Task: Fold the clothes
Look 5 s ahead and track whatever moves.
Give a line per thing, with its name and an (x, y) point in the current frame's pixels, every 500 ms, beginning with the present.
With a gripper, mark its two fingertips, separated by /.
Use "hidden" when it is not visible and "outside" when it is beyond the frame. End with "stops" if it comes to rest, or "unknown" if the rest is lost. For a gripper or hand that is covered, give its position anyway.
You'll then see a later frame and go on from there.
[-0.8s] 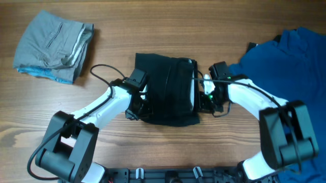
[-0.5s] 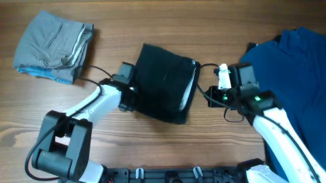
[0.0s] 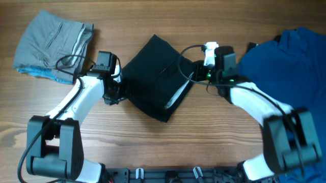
folded black shorts: (158, 79) (159, 79) (160, 79) (160, 81) (160, 83) (161, 81) (139, 60) (88, 31) (60, 33) (59, 36) (57, 38)
robot's left gripper: (123, 98)/(135, 94) (124, 105)/(143, 95) (134, 94)/(145, 83) (130, 90)/(146, 78) (130, 99)/(147, 88) (144, 89)/(155, 82) (143, 91)/(144, 90) (79, 7)/(79, 7) (42, 52)/(47, 33) (29, 39)/(30, 39) (60, 52)/(62, 50)
robot's right gripper: (192, 65)/(193, 65) (197, 97)/(197, 97) (199, 64)/(199, 64) (193, 86)/(194, 86) (194, 82)/(194, 82) (190, 89)/(190, 89) (194, 90)/(194, 90) (196, 91)/(196, 91) (196, 92)/(196, 92) (196, 91)/(196, 91) (200, 89)/(200, 89)

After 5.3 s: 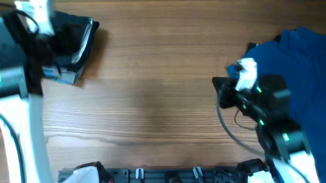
robot's left gripper: (63, 29)/(81, 28) (74, 60)/(107, 64) (74, 60)/(107, 63) (74, 60)/(107, 64) (74, 60)/(107, 64) (74, 60)/(107, 64) (70, 65)/(105, 70) (62, 75)/(100, 82) (79, 91)/(110, 96) (91, 95)/(117, 99) (91, 95)/(118, 99)
robot's right gripper: (213, 79)/(216, 79) (215, 91)/(239, 85) (219, 88)/(247, 78) (220, 102)/(248, 91) (221, 98)/(248, 90) stops

